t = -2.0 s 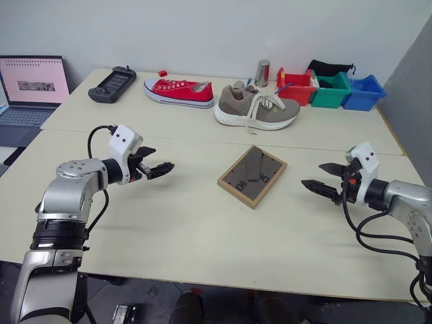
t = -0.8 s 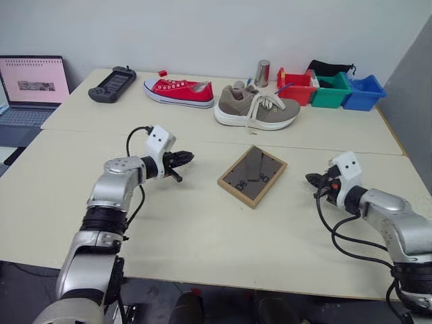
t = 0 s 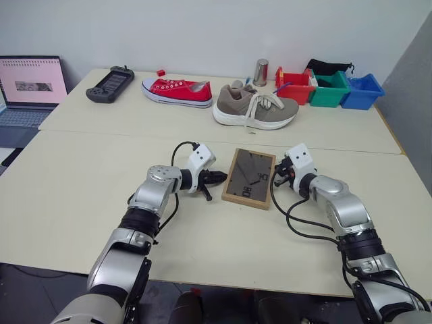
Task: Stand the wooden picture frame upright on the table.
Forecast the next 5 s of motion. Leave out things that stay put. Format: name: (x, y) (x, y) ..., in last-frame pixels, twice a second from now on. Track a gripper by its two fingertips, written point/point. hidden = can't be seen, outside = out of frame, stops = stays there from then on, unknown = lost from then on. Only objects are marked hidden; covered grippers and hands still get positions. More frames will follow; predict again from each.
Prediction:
wooden picture frame: (250, 178) (250, 179) (242, 180) (225, 190) (218, 193) (218, 193) (218, 193) (216, 194) (215, 198) (217, 196) (207, 184)
left gripper: (228, 177)/(225, 176) (223, 176)/(221, 175) (220, 179)/(218, 177) (203, 190)/(200, 188) (197, 190)/(195, 189) (183, 189)/(180, 190) (196, 195)/(187, 202) (206, 197)/(197, 203) (213, 209)/(206, 213) (214, 210)/(209, 212) (205, 200)/(201, 202)
right gripper: (274, 168)/(276, 167) (277, 169)/(279, 168) (263, 173)/(265, 172) (247, 184)/(249, 182) (243, 189)/(245, 188) (266, 180)/(268, 179) (258, 184)/(261, 182) (240, 192)/(242, 190) (236, 188)/(239, 187) (238, 188)/(241, 186) (263, 179)/(267, 172)

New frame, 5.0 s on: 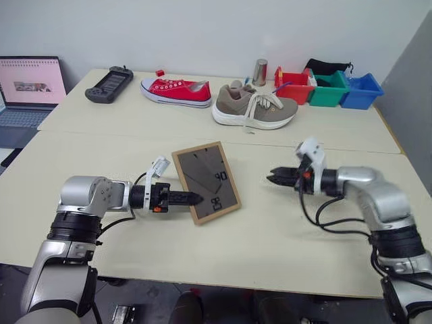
wooden picture frame: (206, 183) (211, 172) (215, 174) (216, 181) (225, 184) (228, 184) (231, 185) (232, 188) (239, 180) (231, 166) (220, 153)
left gripper: (204, 199)/(200, 200) (208, 191)/(203, 193) (209, 193)/(205, 195) (209, 198)/(205, 200) (216, 198)/(211, 201) (219, 199)/(213, 202) (222, 200)/(216, 202) (216, 189)/(208, 198) (189, 185)/(184, 190) (182, 182)/(172, 178) (181, 181)/(163, 168)
right gripper: (266, 178)/(270, 171) (213, 180)/(219, 156) (207, 193)/(222, 162) (251, 175)/(256, 151) (258, 178)/(259, 147) (247, 175)/(246, 151) (235, 172)/(233, 154) (232, 170)/(230, 158) (229, 163)/(225, 151) (222, 168)/(223, 158) (219, 177)/(225, 169)

